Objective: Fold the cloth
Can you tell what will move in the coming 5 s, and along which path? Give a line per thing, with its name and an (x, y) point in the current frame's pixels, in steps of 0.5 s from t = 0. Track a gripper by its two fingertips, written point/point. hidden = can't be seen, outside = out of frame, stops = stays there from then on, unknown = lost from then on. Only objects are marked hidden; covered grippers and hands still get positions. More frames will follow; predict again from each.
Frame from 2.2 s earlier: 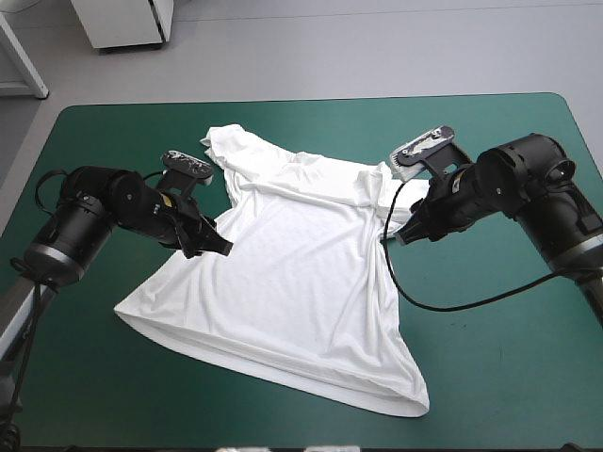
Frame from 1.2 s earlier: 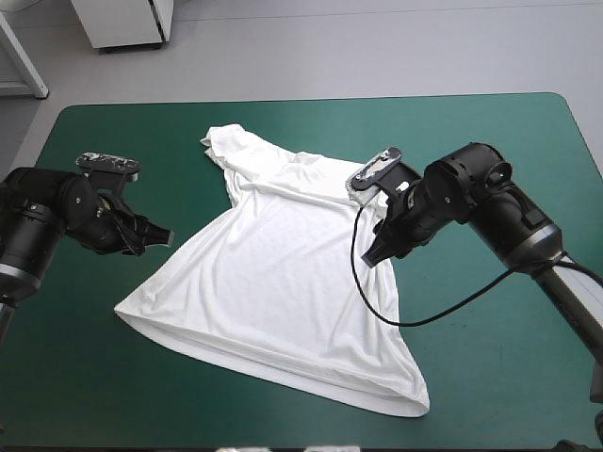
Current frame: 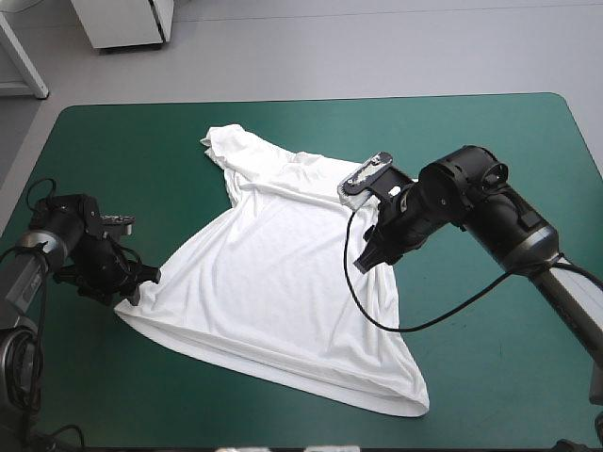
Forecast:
white T-shirt: (296, 267) (296, 267) (297, 267) (298, 267) (297, 267) (297, 267) (288, 246) (276, 217) (264, 189) (296, 211) (320, 218)
left gripper: (136, 305)/(109, 303) (138, 308)/(121, 307) (140, 307)/(135, 306) (148, 304)/(143, 302) (146, 300)/(141, 298) (144, 296)/(139, 294) (108, 236)/(104, 233) (62, 157)/(59, 152) (15, 78)/(13, 70) outside outside
right gripper: (376, 260)/(367, 234) (388, 276)/(380, 251) (415, 340)/(404, 315) (421, 398)/(408, 374) (415, 400)/(409, 386) (409, 403)/(411, 397) (458, 309)/(462, 303) (528, 180)/(530, 173) (597, 51)/(599, 43) outside outside

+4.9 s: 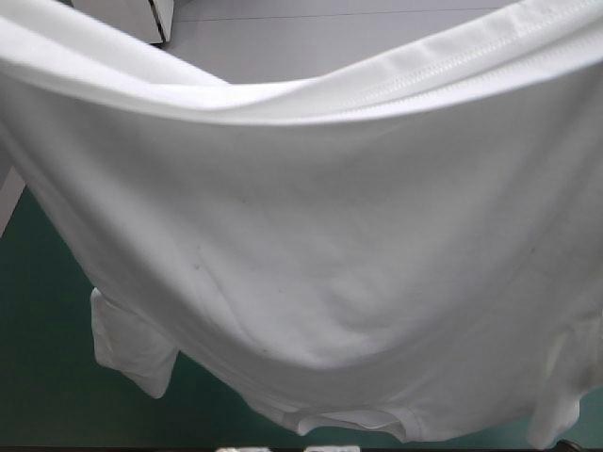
white T-shirt: (325, 231) (288, 143) (307, 43) (334, 74) (325, 124) (330, 169) (335, 215) (339, 252) (339, 264) stops
left gripper: outside outside outside (166, 29)/(163, 23) (195, 103)/(193, 99) (183, 202)/(180, 199) (172, 301)/(169, 298) (169, 367)/(166, 365) (172, 390)/(163, 385) (185, 321)/(177, 311) (197, 234)/(194, 222)
right gripper: outside outside outside (472, 28)/(475, 22) (452, 138)/(454, 133) (472, 222)/(474, 218) (490, 310)/(492, 306) (497, 385)/(499, 380) (499, 403)/(496, 384) (497, 344)/(489, 317) (490, 267)/(487, 246)

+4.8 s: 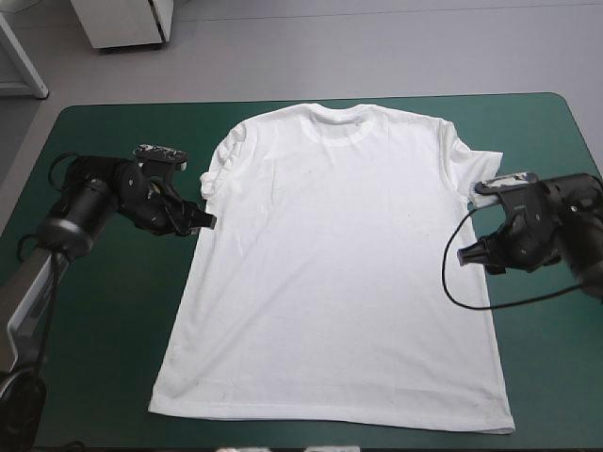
white T-shirt: (338, 267) (338, 267) (338, 267) (338, 267) (338, 267) (333, 267) (329, 229) (327, 175) (322, 104) (336, 108) (334, 153)
left gripper: (196, 234)/(194, 220) (200, 234)/(194, 224) (203, 235)/(195, 227) (208, 235)/(202, 232) (210, 235)/(206, 233) (210, 215)/(206, 213) (162, 152)/(159, 147) (139, 90)/(136, 84) (147, 22)/(145, 16) (183, 72)/(181, 66) (194, 133)/(193, 128)
right gripper: (493, 273)/(485, 250) (484, 255)/(491, 239) (476, 237)/(498, 229) (467, 237)/(495, 233) (457, 239)/(476, 237) (447, 222)/(452, 221) (482, 159)/(485, 155) (504, 82)/(507, 75) (488, 16)/(491, 10) (478, 58)/(481, 53) (474, 140)/(476, 136)

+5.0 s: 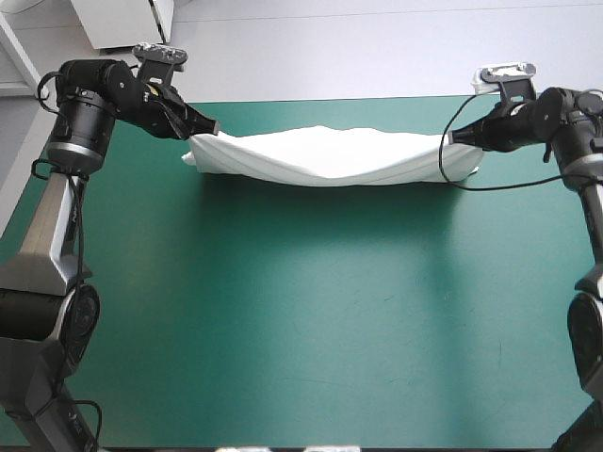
white T-shirt: (334, 156) (336, 197) (333, 238) (330, 251) (330, 255) stops
left gripper: (195, 137)/(194, 133) (195, 232)/(192, 228) (185, 308)/(181, 305) (181, 312)/(175, 306) (178, 267)/(171, 252) (176, 235)/(166, 217) (174, 231)/(163, 214) (174, 237)/(163, 219) (174, 240)/(164, 222) stops
right gripper: (474, 147)/(476, 142) (476, 230)/(478, 226) (473, 294)/(475, 290) (476, 304)/(476, 296) (495, 274)/(491, 256) (491, 247)/(493, 228) (484, 236)/(497, 224) (488, 237)/(499, 232) (478, 237)/(483, 235) (459, 230)/(463, 228) (433, 241)/(437, 238)

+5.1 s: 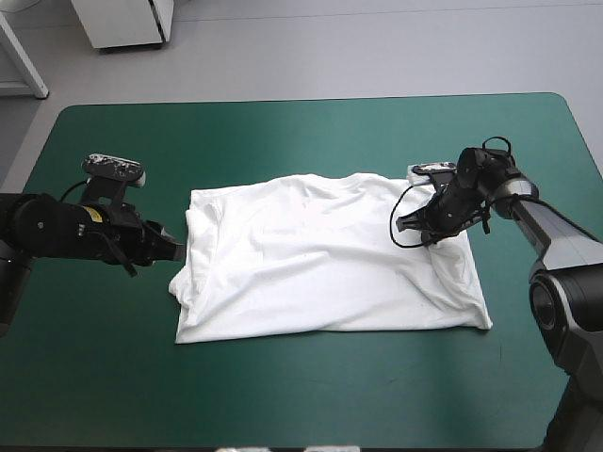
white T-shirt: (326, 256) (326, 256) (326, 256) (326, 256) (326, 256) (326, 256) (326, 256) (326, 256) (326, 255) (325, 241) (323, 227)
left gripper: (172, 245)/(161, 227) (153, 251)/(141, 235) (162, 297)/(160, 274) (170, 337)/(177, 308) (174, 337)/(181, 311) (178, 336)/(184, 313) (181, 336)/(188, 316) (185, 335)/(188, 322) (188, 333)/(189, 328) (175, 283)/(175, 278) (162, 232)/(160, 226)
right gripper: (426, 245)/(431, 242) (423, 234)/(441, 232) (459, 276)/(461, 260) (489, 314)/(478, 285) (486, 315)/(477, 289) (483, 317)/(475, 294) (479, 319)/(473, 299) (473, 320)/(470, 308) (466, 322)/(467, 317) (469, 274)/(471, 269) (473, 224)/(475, 219)

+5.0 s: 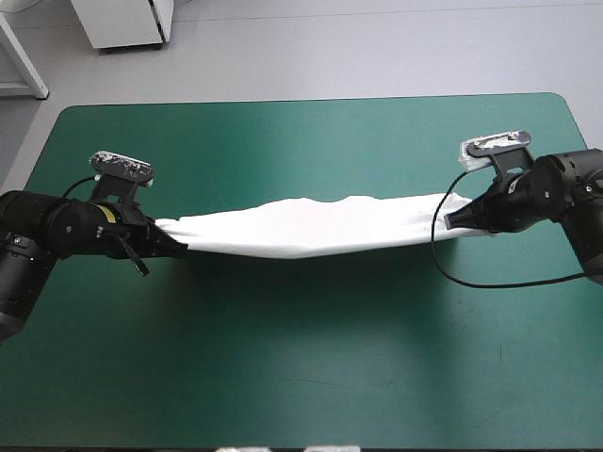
white T-shirt: (323, 227) (321, 229) (318, 230) (318, 231) (318, 231) (318, 231) (318, 231) (318, 231) (317, 231) (313, 230) (311, 230)
left gripper: (162, 232)/(160, 226) (178, 226)/(177, 221) (194, 221)/(194, 216) (196, 224)/(200, 210) (217, 230)/(221, 214) (259, 233)/(259, 224) (295, 235)/(291, 233) stops
right gripper: (473, 224)/(475, 218) (456, 215)/(458, 209) (439, 205)/(441, 200) (444, 198)/(440, 187) (457, 201)/(450, 184) (465, 211)/(460, 192) (468, 220)/(466, 199) (452, 220)/(449, 199) (439, 221)/(438, 202) (432, 216)/(432, 208) (428, 217)/(428, 212)

